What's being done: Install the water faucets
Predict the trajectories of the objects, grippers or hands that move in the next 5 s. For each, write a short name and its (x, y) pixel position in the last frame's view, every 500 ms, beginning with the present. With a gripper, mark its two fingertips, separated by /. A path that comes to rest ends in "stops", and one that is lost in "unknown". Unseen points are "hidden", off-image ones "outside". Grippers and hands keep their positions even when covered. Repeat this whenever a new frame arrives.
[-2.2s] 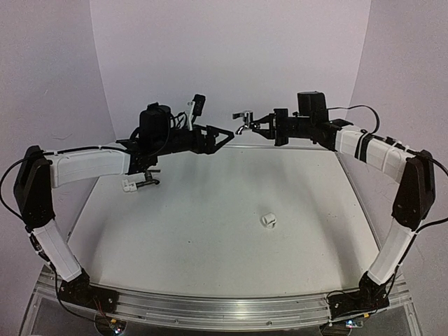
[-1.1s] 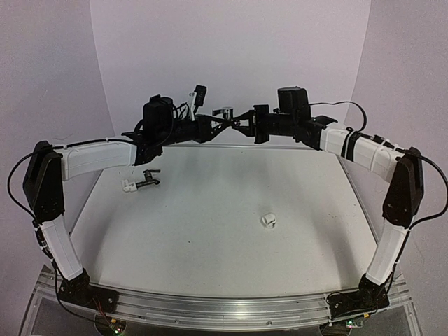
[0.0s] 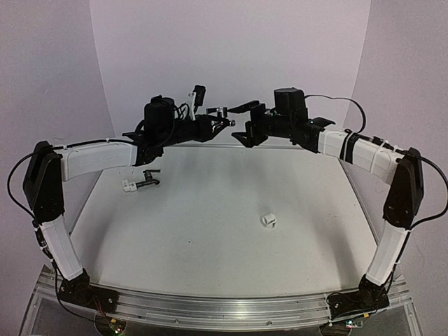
chrome lever faucet: (221, 118) (193, 129) (176, 155) (168, 166) (165, 163) (163, 164) (164, 165) (166, 158) (165, 135) (164, 126) (162, 121)
white plastic elbow fitting: (269, 220) (269, 220) (269, 220) (269, 220) (269, 220) (269, 220) (268, 213) (248, 163) (222, 146) (207, 135) (197, 127)
left gripper: (230, 124)/(230, 121) (202, 133)/(201, 131) (185, 158)/(185, 159) (176, 170)/(176, 172) (173, 167)/(173, 169) (173, 168)/(173, 170) (173, 169)/(172, 172) (175, 161)/(174, 166) (174, 137)/(172, 145) (173, 127)/(172, 137) (171, 122)/(171, 132)
right gripper: (227, 111)/(232, 134) (260, 153)/(263, 158) (282, 197)/(266, 195) (285, 216)/(263, 213) (282, 223)/(263, 209) (278, 225)/(264, 214) (272, 216)/(263, 209) (242, 165)/(243, 160) (220, 156)/(220, 138) (204, 146)/(202, 125) (193, 138)/(192, 117)

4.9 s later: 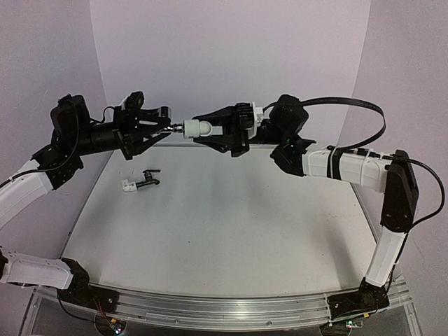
chrome lever faucet: (163, 122) (160, 118) (159, 118) (155, 113) (152, 107) (150, 106) (147, 112) (148, 123) (157, 140) (169, 155) (175, 147)
white plastic elbow fitting: (197, 129) (194, 122) (190, 124) (187, 118) (185, 113) (183, 113) (179, 118) (180, 128) (187, 146) (198, 164) (204, 154)
left gripper: (171, 123)/(171, 133) (168, 119)/(168, 129) (167, 118)/(167, 129) (163, 114)/(164, 124) (162, 110)/(161, 118) (160, 111)/(160, 114) (158, 121)/(157, 118) (159, 132)/(157, 124) (167, 149)/(164, 140) (178, 165)/(177, 158) (185, 153)/(184, 153)
right gripper: (193, 139)/(193, 118) (190, 133)/(189, 111) (186, 135)/(186, 113) (183, 129)/(182, 108) (182, 123)/(182, 105) (181, 119)/(183, 104) (178, 120)/(183, 110) (176, 122)/(186, 133) (179, 131)/(186, 154) (192, 136)/(192, 169) (224, 144)/(225, 150)

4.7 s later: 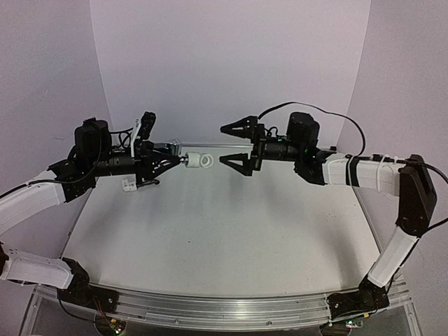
chrome lever faucet: (171, 153) (179, 141) (185, 134) (186, 133) (186, 134) (186, 131) (185, 125) (179, 120) (176, 119) (181, 118) (179, 107)
white plastic elbow fitting: (199, 160) (208, 148) (215, 139) (216, 139) (216, 139) (216, 137) (215, 132) (212, 123) (209, 115) (212, 115) (209, 112)
left gripper: (181, 161)/(180, 157) (189, 146)/(188, 149) (195, 136)/(193, 144) (196, 135)/(194, 143) (196, 135)/(195, 144) (195, 132)/(195, 141) (194, 130)/(194, 134) (189, 125)/(190, 120) (186, 120)/(188, 110) (190, 119)/(192, 109) (189, 110)/(190, 107)
right gripper: (221, 129)/(219, 159) (228, 157)/(231, 142) (225, 165)/(231, 126) (215, 154)/(219, 121) (211, 152)/(214, 125) (209, 149)/(211, 126) (209, 145)/(210, 120) (207, 129)/(209, 115) (206, 113)/(209, 115) (214, 108)/(217, 111) (229, 125)/(234, 104)

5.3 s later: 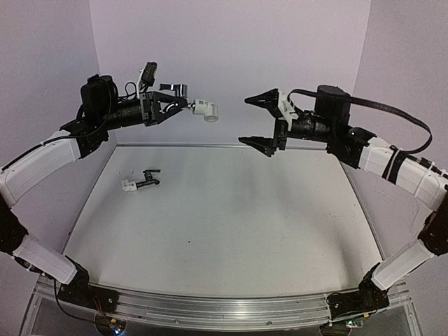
chrome lever faucet: (177, 99) (167, 99) (167, 103) (168, 106) (168, 106) (167, 105) (162, 111) (162, 116) (166, 117) (177, 105) (175, 103)
white plastic elbow fitting: (206, 110) (196, 109) (197, 112) (197, 115) (197, 114) (197, 113) (196, 116) (197, 116) (199, 113) (201, 111) (201, 115)
left gripper: (188, 103)/(188, 106) (177, 101)/(176, 109) (178, 103)/(177, 113) (178, 106)/(177, 116) (178, 106)/(177, 116) (177, 107)/(176, 114) (173, 119)/(172, 115) (173, 124)/(173, 113) (177, 119)/(179, 109) (186, 112)/(186, 109) (185, 106)/(184, 113)
right gripper: (238, 139)/(244, 100) (205, 148)/(210, 108) (194, 133)/(201, 101) (192, 126)/(195, 105) (192, 123)/(194, 104) (193, 123)/(194, 103) (191, 125)/(193, 105) (189, 123)/(192, 102) (188, 117)/(194, 96) (208, 118)/(224, 86) (208, 142)/(215, 102)

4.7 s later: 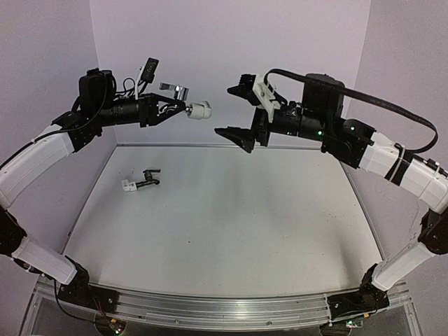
chrome lever faucet: (176, 100) (174, 105) (172, 105) (170, 103) (163, 98) (158, 114) (165, 121) (167, 114) (169, 107) (166, 106) (165, 109)
white plastic elbow fitting: (199, 110) (201, 118) (199, 116) (196, 114) (193, 111) (193, 118) (197, 123) (197, 121) (197, 119) (194, 119) (192, 122)
left gripper: (186, 106)/(186, 108) (184, 107)/(182, 116) (182, 106)/(180, 115) (179, 105)/(178, 114) (174, 107)/(173, 105) (170, 124)/(170, 111) (176, 125)/(177, 114) (178, 117)/(177, 115) (179, 110)/(178, 115) (176, 109)/(174, 116) (174, 114)/(173, 119)
right gripper: (214, 129)/(227, 90) (203, 151)/(207, 109) (196, 138)/(199, 108) (190, 124)/(193, 106) (187, 120)/(194, 103) (186, 124)/(196, 112) (188, 111)/(193, 105) (194, 125)/(200, 106) (199, 140)/(206, 106) (193, 134)/(199, 106) (186, 126)/(190, 109)

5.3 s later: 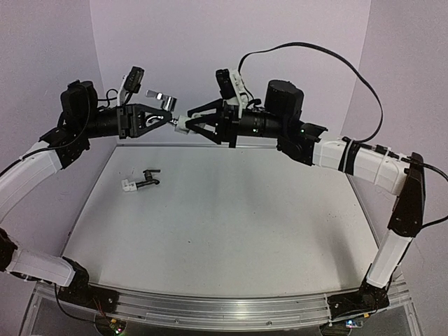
chrome lever faucet: (162, 111) (161, 125) (159, 125) (160, 116) (164, 103) (160, 99) (158, 98) (152, 102) (145, 111) (156, 110) (160, 101)
white plastic elbow fitting: (189, 124) (192, 130) (191, 126) (189, 127) (190, 120) (186, 116) (184, 114) (180, 115) (174, 121) (183, 118) (183, 115)
left gripper: (172, 116)/(171, 119) (172, 134)/(172, 126) (171, 132)/(172, 120) (171, 125)/(169, 119) (174, 108)/(173, 112) (170, 103)/(168, 110) (168, 103)/(167, 109) (162, 109)/(161, 109) (155, 122)/(154, 111) (166, 118)/(166, 110) (169, 109)/(169, 106)
right gripper: (185, 124)/(188, 113) (188, 122)/(191, 119) (194, 109)/(198, 112) (218, 98)/(222, 95) (203, 126)/(215, 99) (188, 133)/(199, 107) (177, 128)/(188, 109) (172, 120)/(183, 112) (168, 123)/(177, 123) (190, 111)/(200, 118) (218, 96)/(226, 90)

